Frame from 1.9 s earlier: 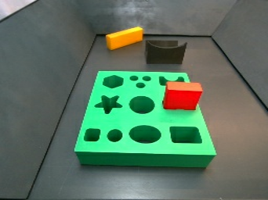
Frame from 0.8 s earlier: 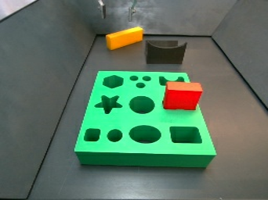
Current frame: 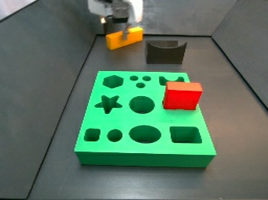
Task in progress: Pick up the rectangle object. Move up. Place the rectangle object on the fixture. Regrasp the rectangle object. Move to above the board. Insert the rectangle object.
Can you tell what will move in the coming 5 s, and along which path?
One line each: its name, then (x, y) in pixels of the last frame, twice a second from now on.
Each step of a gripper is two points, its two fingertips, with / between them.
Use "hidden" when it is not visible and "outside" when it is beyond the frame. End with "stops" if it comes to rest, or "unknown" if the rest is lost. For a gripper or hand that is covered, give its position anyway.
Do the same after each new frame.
yellow rectangular block: (124, 38) (122, 37) (120, 37) (120, 37) (120, 34) (119, 21) (119, 8) hidden hidden hidden (153, 0)
gripper: (124, 40)/(106, 35) (122, 47)/(106, 41) (117, 46)/(110, 43) (118, 46)/(110, 44) (119, 43)/(111, 41) (118, 31)/(110, 29) (117, 16)/(109, 14) outside outside outside outside

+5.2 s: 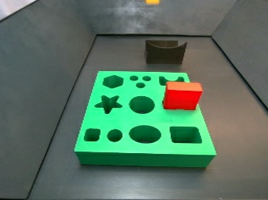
yellow rectangular block: (153, 0) (165, 6) (168, 11) (168, 21) (167, 32) (166, 36) (166, 38) stops
gripper: outside (176, 9)/(162, 9) (179, 9)/(165, 9) (179, 13)/(165, 13) (176, 36)/(163, 35) (175, 42)/(163, 41) (183, 42)/(155, 41) (189, 20)/(158, 20) (195, 1)/(162, 1) outside outside

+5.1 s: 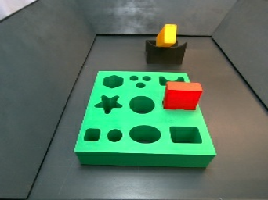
yellow rectangular block: (166, 38) (166, 38) (166, 38) (166, 38) (166, 38) (166, 38) (166, 38) (167, 38) (170, 34) (180, 15) (181, 1)
gripper: outside outside outside outside outside outside (187, 17)/(158, 17) (183, 37)/(157, 38) (180, 35)/(167, 36) (189, 15)/(175, 16) outside

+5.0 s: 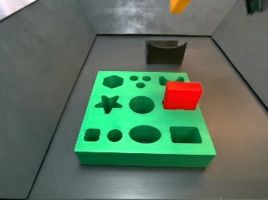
yellow rectangular block: (181, 1) (172, 1) (157, 1) (138, 4) (137, 9) (139, 14) (143, 20) (154, 29) (165, 38) (175, 50) (188, 60)
gripper: outside outside outside outside outside outside outside outside outside (195, 30)/(162, 21) (203, 48)/(177, 36)

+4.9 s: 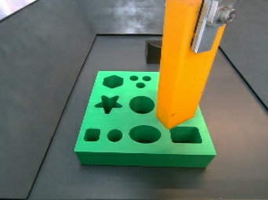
yellow rectangular block: (187, 59) (193, 63) (194, 68) (203, 80) (210, 84) (207, 90) (196, 95) (191, 97) (191, 96) (198, 92) (203, 90)
gripper: (200, 49)/(174, 37) (198, 53)/(179, 40) (195, 56)/(182, 43) (203, 71)/(194, 56) (215, 74)/(207, 60) (204, 83)/(198, 69) (192, 90)/(188, 76) (190, 91)/(186, 76) (193, 91)/(187, 76) (201, 81)/(194, 68) (207, 84)/(198, 70)

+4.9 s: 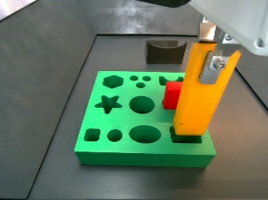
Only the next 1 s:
yellow rectangular block: (203, 89) (200, 98) (196, 114)
gripper: (207, 82)/(198, 69) (204, 90)/(195, 76) (199, 112)/(191, 96)

